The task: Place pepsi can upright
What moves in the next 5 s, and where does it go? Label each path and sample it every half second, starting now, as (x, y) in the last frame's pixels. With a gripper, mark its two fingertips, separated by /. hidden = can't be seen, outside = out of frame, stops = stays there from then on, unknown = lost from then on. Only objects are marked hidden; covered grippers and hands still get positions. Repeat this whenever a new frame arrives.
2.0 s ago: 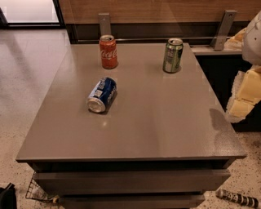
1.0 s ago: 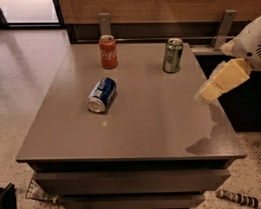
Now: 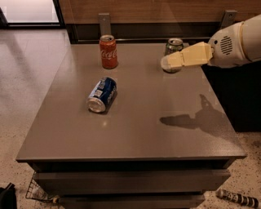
robot gripper with yellow fingers: (163, 63)/(167, 62) (158, 61)/(163, 59) (154, 58)/(159, 57) (137, 62)/(163, 60) (120, 65)/(167, 64) (103, 69)/(165, 67) (86, 72)/(150, 70) (89, 77)/(152, 80) (95, 80)/(155, 88) (88, 80)/(147, 91) (81, 80)/(139, 95)

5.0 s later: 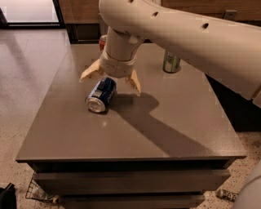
blue Pepsi can: (102, 95) (105, 95) (109, 95) (109, 95) (110, 94) (123, 81) (134, 69) (137, 48) (141, 39) (140, 36) (128, 38)
robot gripper with yellow fingers: (81, 80)/(139, 95) (91, 91)/(126, 98) (97, 93)/(122, 97) (98, 93)/(122, 97) (98, 93)/(123, 96) (111, 76)/(133, 83) (124, 64)/(141, 72) (127, 43)/(144, 53) (132, 34)/(145, 44) (132, 34)/(142, 38) (119, 42)/(130, 35)

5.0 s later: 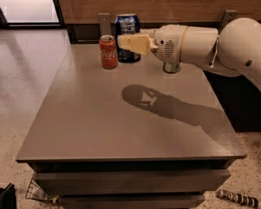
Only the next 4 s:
blue Pepsi can: (128, 38) (120, 42) (112, 51) (104, 63) (101, 74) (107, 82) (107, 86) (105, 87) (105, 85)
robot gripper with yellow fingers: (119, 42)/(130, 35) (111, 48)/(124, 36) (104, 58)/(117, 44) (96, 69)/(109, 56) (93, 79)/(106, 67) (99, 86)/(112, 76) (99, 91)/(113, 81) (98, 92)/(111, 81) (97, 90)/(111, 80)

